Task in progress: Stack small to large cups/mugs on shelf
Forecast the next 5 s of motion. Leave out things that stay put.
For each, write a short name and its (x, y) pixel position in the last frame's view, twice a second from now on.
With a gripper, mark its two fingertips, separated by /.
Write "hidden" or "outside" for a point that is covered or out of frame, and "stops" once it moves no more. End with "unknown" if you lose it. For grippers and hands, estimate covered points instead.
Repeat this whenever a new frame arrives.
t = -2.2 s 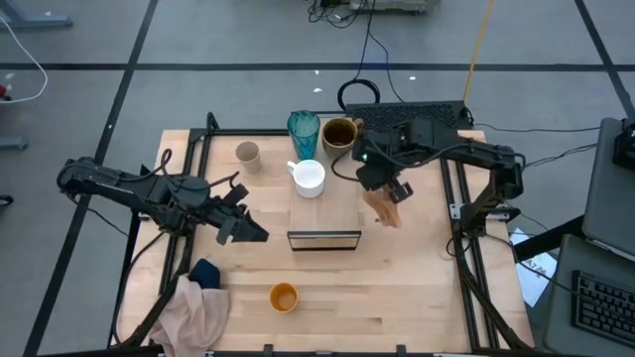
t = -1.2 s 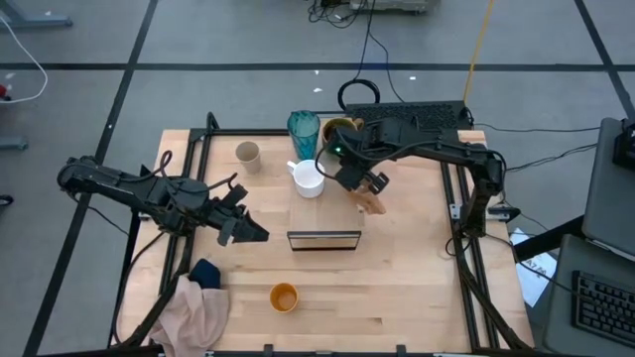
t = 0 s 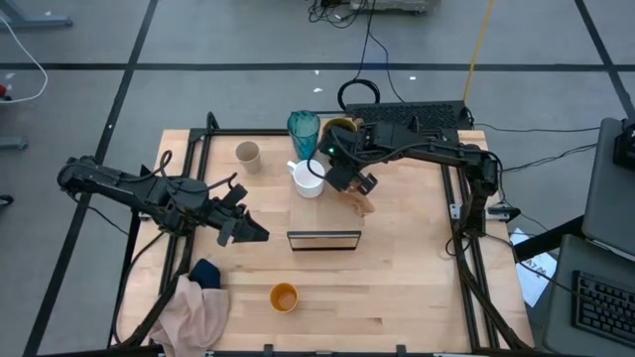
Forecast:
robot's left gripper: (269, 235)/(269, 239) (269, 235)/(269, 239) (269, 236)/(268, 240) (275, 218)/(274, 223) (244, 172)/(250, 175) (244, 175)/(250, 180) (228, 147)/(233, 156) (236, 148)/(240, 161) (244, 151)/(246, 164) (246, 154)/(249, 167) (245, 156)/(249, 166)
robot's right gripper: (336, 172)/(335, 171) (334, 171)/(332, 169) (336, 169)/(334, 166) (346, 162)/(345, 159) (362, 179)/(362, 175) (375, 208)/(375, 205) (362, 243)/(363, 241) (365, 256)/(365, 255) (378, 282)/(378, 281) stops

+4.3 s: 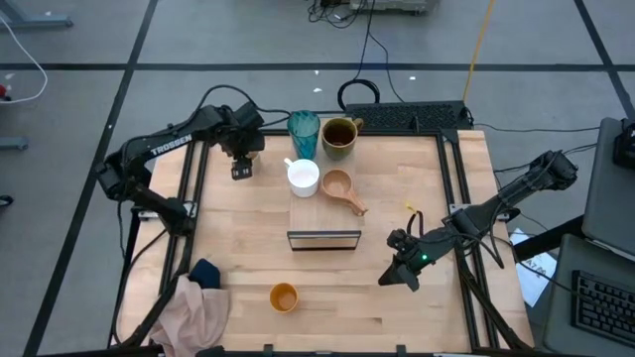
robot's left gripper: (246, 152)/(248, 165) (246, 156)/(250, 169) (247, 157)/(249, 161) (246, 160)/(248, 165) (241, 162)/(243, 168) (238, 156)/(241, 163) (241, 154)/(244, 167) (226, 151)/(231, 166) (213, 139)/(220, 153) (223, 153)/(229, 166) (235, 156)/(239, 170)

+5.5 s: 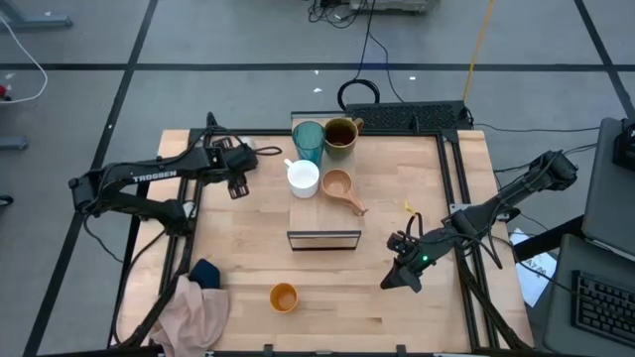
tall beige cup: (241, 154) (241, 154) (241, 154) (242, 154) (243, 155) (245, 160) (245, 170) (244, 179) (257, 203) (256, 231) (266, 250)
robot's left gripper: (237, 159)/(242, 173) (235, 157)/(244, 174) (236, 152)/(243, 167) (236, 150)/(243, 165) (240, 153)/(241, 155) (237, 156)/(237, 156) (230, 169)/(230, 169) (228, 170)/(228, 170) (243, 193)/(243, 193) (242, 219)/(242, 219) (242, 243)/(242, 243)
robot's right gripper: (381, 288)/(381, 286) (381, 288)/(381, 286) (382, 289)/(382, 288) (383, 290)/(383, 289) (383, 290)/(383, 289) (383, 290)/(383, 289) (383, 290)/(383, 288) (382, 288)/(382, 286) (382, 287)/(382, 286) (381, 285)/(380, 283) (379, 270)/(377, 265)

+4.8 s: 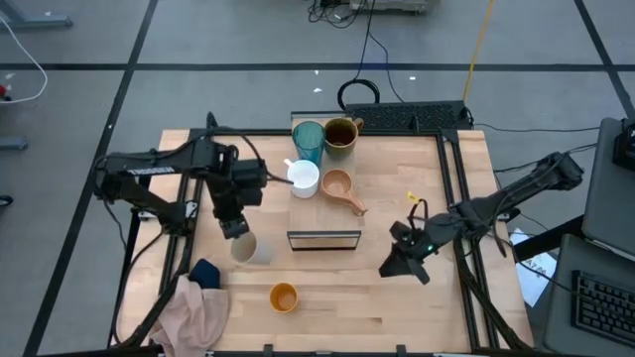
tall beige cup: (251, 249) (289, 253) (305, 268) (322, 283) (327, 293) (328, 295) (330, 292) (330, 290) (332, 285) (339, 288) (342, 276)
robot's left gripper: (237, 236)/(237, 236) (264, 243)/(264, 243) (282, 276)/(282, 276) (298, 270)/(298, 270) (304, 281)/(304, 281) (307, 284)/(307, 284) (311, 276)/(311, 276) (310, 276)/(310, 276) (316, 264)/(316, 264) (325, 250)/(325, 250) (311, 252)/(311, 252)
robot's right gripper: (380, 276)/(379, 273) (373, 258)/(369, 250) (374, 258)/(360, 250) (358, 284)/(345, 277) (355, 289)/(342, 279) (354, 292)/(340, 280) (347, 310)/(332, 298) (349, 311)/(336, 301) (350, 311)/(336, 302) (358, 318)/(342, 309) (353, 310)/(337, 300)

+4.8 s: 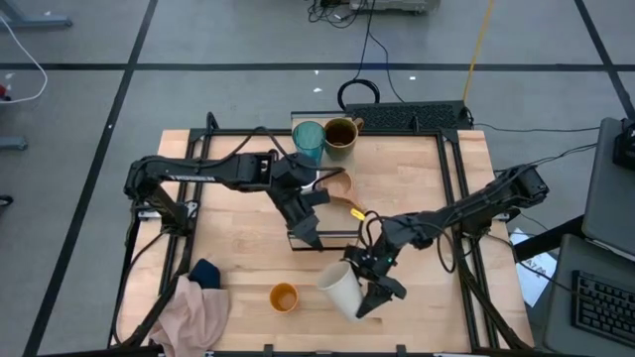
tall beige cup: (342, 291) (342, 253) (341, 216) (341, 213) (341, 212) (342, 214) (344, 220) (345, 223) (346, 217) (347, 211) (348, 208)
robot's left gripper: (322, 251)/(322, 251) (298, 228)/(298, 229) (281, 173)/(281, 174) (275, 167)/(275, 167) (279, 162)/(279, 162) stops
robot's right gripper: (356, 316)/(341, 307) (350, 280)/(338, 267) (342, 242)/(338, 225) (341, 234)/(340, 217) (339, 232)/(340, 216) (339, 234)/(340, 218) (338, 235)/(338, 220) (341, 246)/(343, 231) (342, 240)/(346, 225) (341, 231)/(347, 217) (343, 228)/(349, 213)

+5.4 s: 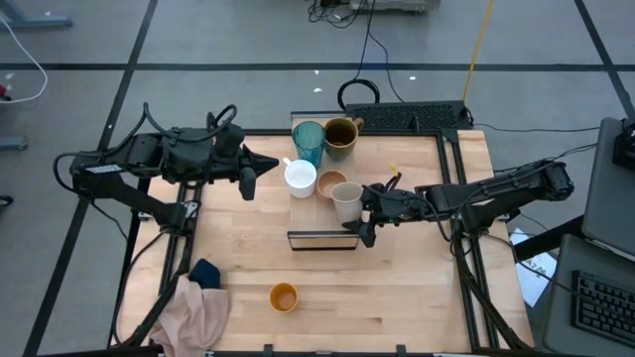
robot's left gripper: (279, 161)/(280, 161) (279, 161)/(280, 161) (279, 161)/(280, 161) (280, 161)/(280, 161) (280, 160)/(280, 160) (283, 158)/(283, 158) (290, 163)/(290, 164) (296, 165)/(296, 166) stops

